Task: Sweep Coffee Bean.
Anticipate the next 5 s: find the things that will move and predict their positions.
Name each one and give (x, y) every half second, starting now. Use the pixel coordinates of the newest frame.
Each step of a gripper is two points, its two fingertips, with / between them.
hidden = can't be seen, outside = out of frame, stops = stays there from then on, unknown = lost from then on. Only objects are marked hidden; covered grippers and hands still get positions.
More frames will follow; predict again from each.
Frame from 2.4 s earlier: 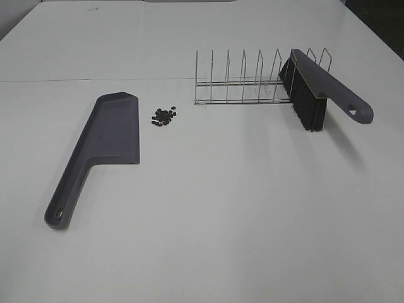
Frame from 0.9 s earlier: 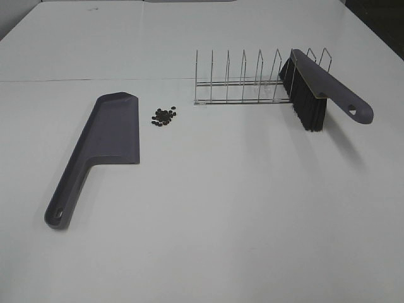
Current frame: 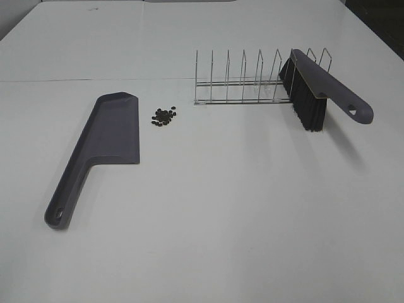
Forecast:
left gripper: outside outside outside outside outside outside outside (0, 136)/(28, 133) (15, 151)/(50, 148) (40, 174)/(82, 173) (48, 184)/(85, 185)

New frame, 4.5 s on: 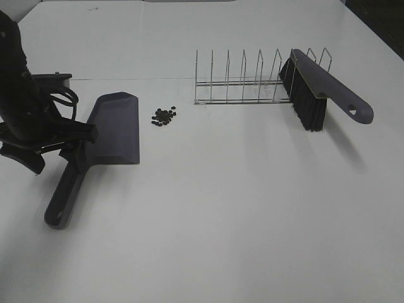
gray dustpan: (100, 148) (100, 148) (98, 148) (98, 144) (96, 128) stops
gray hand brush with black bristles: (319, 92) (319, 92) (319, 92) (319, 92) (319, 92) (319, 92) (319, 92) (319, 92) (319, 92) (320, 89) (325, 75)
left gripper: (39, 173)/(82, 172) (47, 184)/(86, 185) (56, 186)/(77, 189) (55, 181)/(77, 184) (49, 160)/(73, 163) (50, 152)/(74, 156) stops
right gripper: outside outside outside outside outside outside outside (319, 27)/(356, 28) (308, 55)/(341, 55) (301, 71)/(330, 71) (307, 63)/(330, 60)

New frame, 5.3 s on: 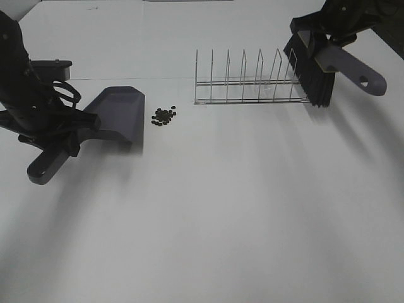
gray dustpan: (97, 128) (97, 128) (98, 139) (104, 148) (108, 151) (109, 151) (108, 151) (107, 150) (108, 145) stops
gray hand brush with black bristles: (328, 66) (337, 19) (306, 58) (272, 112) (238, 140) (202, 147) (180, 135) (205, 98) (215, 102) (207, 105) (199, 112)
pile of dark coffee beans: (163, 117) (163, 117) (163, 117) (163, 117) (163, 117) (154, 120) (121, 131) (121, 131) (121, 127) stops
left gripper: (50, 152)/(75, 156) (50, 153)/(75, 157) (54, 170)/(77, 173) (62, 186)/(84, 188) (65, 189)/(87, 193) (66, 189)/(88, 193) (66, 189)/(88, 192) (64, 189)/(87, 192) (66, 183)/(88, 186) (68, 180)/(90, 182) (68, 180)/(90, 182)
right gripper: (311, 57)/(330, 53) (320, 4)/(340, 3) (281, 47)/(304, 39) (246, 100)/(266, 92) (212, 127)/(231, 119) (174, 136)/(194, 127) (151, 127)/(172, 118) (182, 88)/(201, 80) (193, 95)/(210, 87) (184, 102)/(199, 94) (173, 111)/(189, 102)

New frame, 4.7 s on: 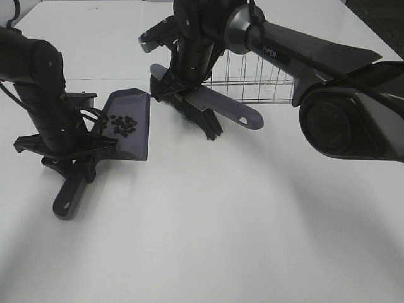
gray dustpan: (110, 143) (110, 143) (110, 143) (117, 145) (133, 151) (133, 151) (134, 151) (134, 151) (134, 151) (134, 151) (137, 152)
gray hand brush with black bristles: (201, 105) (199, 108) (207, 95) (236, 72) (278, 33) (311, 62) (343, 90) (340, 101) (330, 96) (320, 87) (313, 91)
pile of dark coffee beans: (123, 125) (123, 125) (123, 124) (131, 127) (148, 133) (148, 133) stops
left gripper: (68, 180)/(90, 182) (68, 180)/(90, 182) (68, 180)/(90, 182) (74, 182)/(96, 185) (88, 188)/(109, 191) (89, 188)/(111, 192) (90, 189)/(112, 192) (90, 189)/(112, 192) (90, 189)/(112, 192) (90, 189)/(112, 192) (94, 189)/(116, 192)
right gripper: (177, 104)/(193, 95) (174, 107)/(190, 98) (183, 92)/(199, 82) (209, 68)/(227, 59) (251, 28)/(271, 18) (287, 56)/(307, 45) (323, 83)/(342, 73) (319, 93)/(338, 85) (311, 87)/(330, 81) (303, 74)/(330, 71) (299, 70)/(341, 68)

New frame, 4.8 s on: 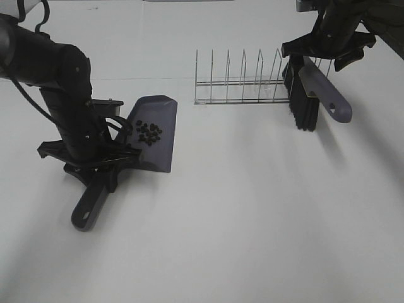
gray dustpan: (134, 151) (143, 152) (149, 154) (148, 157) stops
pile of dark coffee beans: (148, 133) (155, 133) (159, 134) (157, 138) stops
left gripper: (90, 189)/(112, 192) (101, 190)/(123, 193) (106, 191)/(134, 193) (88, 162)/(130, 163) (41, 81)/(72, 80) (0, 49)/(0, 44) outside outside outside outside outside
right gripper: (296, 71)/(336, 71) (303, 67)/(347, 64) (309, 61)/(358, 55) (315, 41)/(369, 37) (328, 32)/(385, 30) (376, 118)/(403, 117) outside outside outside outside outside

